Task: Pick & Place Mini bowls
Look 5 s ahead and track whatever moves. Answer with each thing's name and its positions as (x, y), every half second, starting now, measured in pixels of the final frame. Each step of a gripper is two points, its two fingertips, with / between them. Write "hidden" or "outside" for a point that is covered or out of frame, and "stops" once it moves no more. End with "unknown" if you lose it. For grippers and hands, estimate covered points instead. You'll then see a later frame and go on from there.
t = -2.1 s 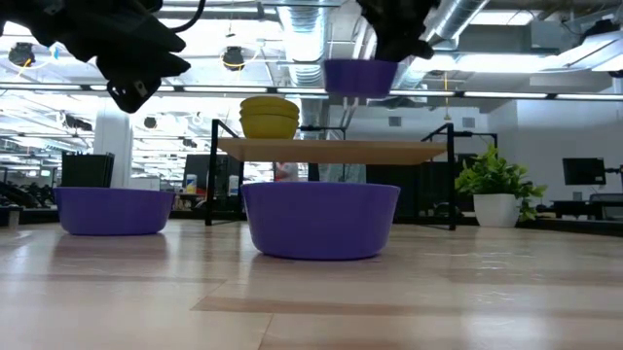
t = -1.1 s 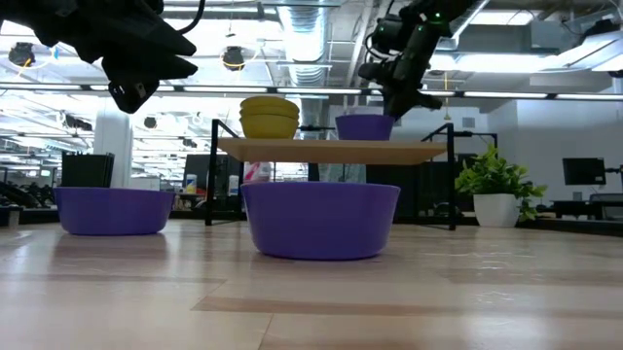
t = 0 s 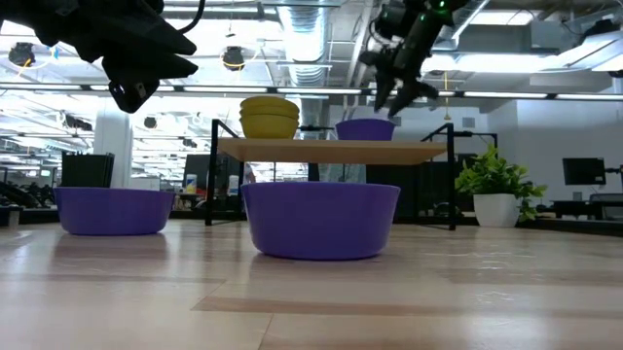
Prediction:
robot's left gripper: (197, 59)/(192, 40) (196, 59)/(192, 39) (196, 66)/(191, 46) (206, 79)/(202, 59) stops
robot's right gripper: (376, 112)/(388, 117) (366, 32)/(374, 43) outside outside (309, 94)/(306, 102) (303, 184)/(301, 188) (299, 187)/(298, 190) (298, 186)/(297, 188) (296, 186)/(296, 189) (281, 187)/(282, 191) (305, 215)/(304, 216)

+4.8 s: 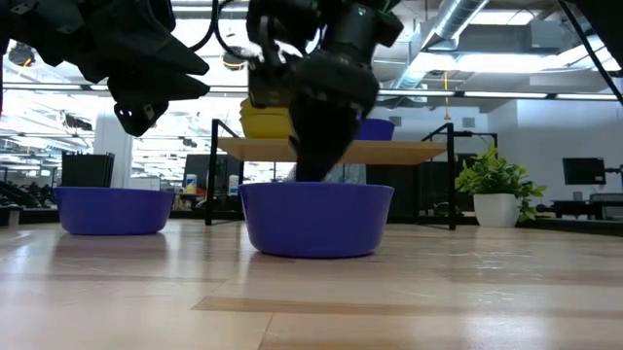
purple bowl: (316, 219) (316, 219) (316, 219) (316, 219) (314, 219) (313, 220) (302, 210) (296, 202) (302, 200) (315, 208) (324, 149)
robot's left gripper: (209, 78)/(204, 56) (209, 77)/(204, 56) (209, 77)/(204, 56) (209, 77)/(204, 56) (209, 77)/(204, 56) (209, 77)/(204, 56) (209, 77)/(204, 56) (209, 77)/(204, 56) (208, 77)/(204, 56) (202, 66)/(197, 42) (202, 66)/(197, 43)
robot's right gripper: (295, 205)/(295, 207) (303, 215)/(303, 216) (300, 211)/(300, 213) (287, 203)/(287, 206) (273, 187)/(275, 191) (285, 193)/(285, 197) (285, 197)/(285, 197) (297, 201)/(297, 201) (297, 201)/(297, 201) (311, 195)/(311, 195) (316, 134)/(316, 134)

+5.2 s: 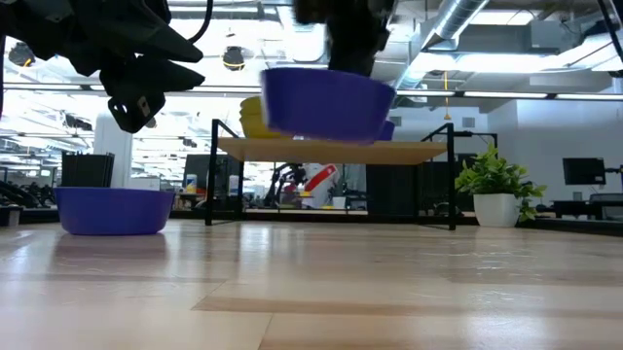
purple bowl: (326, 105) (347, 56) (359, 74) (368, 110) (367, 119) (368, 123) stops
robot's left gripper: (202, 66)/(197, 42) (203, 64)/(198, 40) (204, 62)/(198, 38) (204, 61)/(198, 37) (204, 61)/(198, 37) (204, 60)/(199, 35) (204, 60)/(199, 35) (191, 49)/(182, 21) (186, 33)/(174, 1) outside outside
robot's right gripper: (325, 103)/(325, 103) (355, 48)/(355, 48) (382, 69)/(382, 69) (392, 104)/(392, 104) (391, 109)/(391, 109) (390, 108)/(390, 109) (386, 107)/(392, 109) (386, 96)/(391, 99) (376, 61)/(380, 65) (363, 31)/(367, 35) outside

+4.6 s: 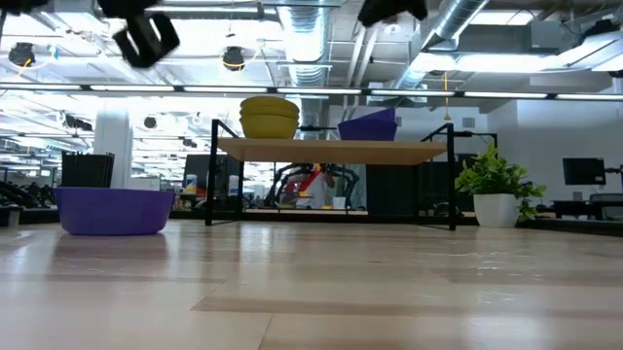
purple bowl: (114, 211) (114, 211) (114, 211) (114, 211) (114, 211) (114, 211) (106, 211) (106, 205) (137, 184) (167, 178) (168, 192)
robot's left gripper: outside outside (111, 75)/(106, 64) (138, 133)/(137, 129) (100, 175)/(99, 168) (91, 188)/(85, 184) (86, 201)/(80, 198) (73, 196)/(73, 196) (164, 130)/(164, 129) (170, 121)/(170, 120) (165, 159)/(165, 159)
robot's right gripper: (360, 22)/(363, 26) outside outside outside outside outside outside outside outside outside (325, 38)/(330, 43)

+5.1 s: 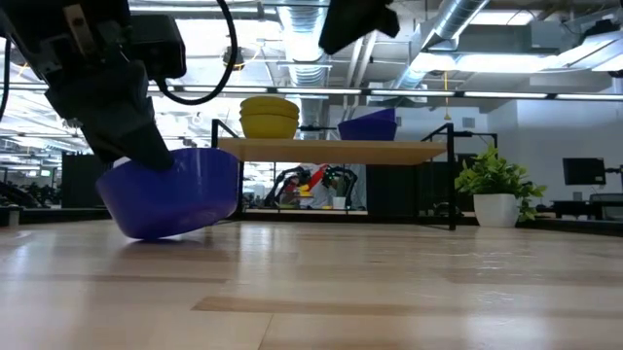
purple bowl: (169, 193) (169, 193) (170, 192) (171, 192) (171, 192) (172, 191) (172, 191) (172, 190) (184, 202) (190, 213) (186, 215)
robot's left gripper: (166, 158)/(166, 157) (165, 157)/(165, 156) (166, 156)/(166, 156) (167, 155)/(167, 154) (168, 153)/(168, 152) (170, 151)/(169, 150) (170, 151)/(169, 150) (170, 150)/(170, 150) (173, 151)/(171, 140) (176, 149)/(173, 136) (175, 146)/(172, 132)

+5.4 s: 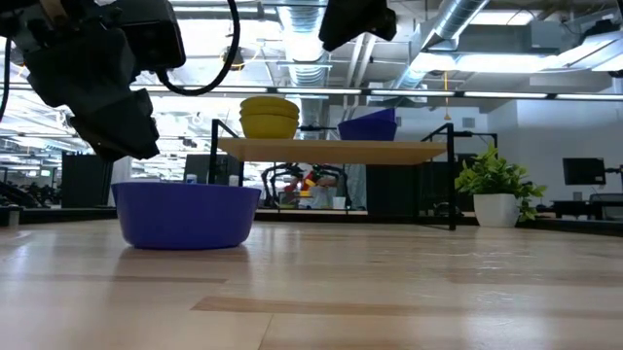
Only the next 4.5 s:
purple bowl: (186, 215) (186, 215) (186, 215) (186, 215) (169, 209) (195, 174) (212, 149) (200, 129) (214, 58) (229, 43)
robot's left gripper: (151, 142)/(145, 131) (170, 137)/(170, 129) (166, 179)/(170, 174) (157, 200)/(162, 195) (159, 197)/(159, 197) (181, 179)/(181, 178) (195, 159)/(195, 159) (192, 152)/(192, 152) (205, 92)/(205, 92) (215, 72)/(215, 72)
robot's right gripper: (322, 43)/(325, 50) (335, 39)/(337, 47) (334, 38)/(337, 46) (334, 38)/(337, 46) (334, 38)/(337, 46) (323, 30)/(326, 38) (293, 3)/(296, 14) outside outside outside

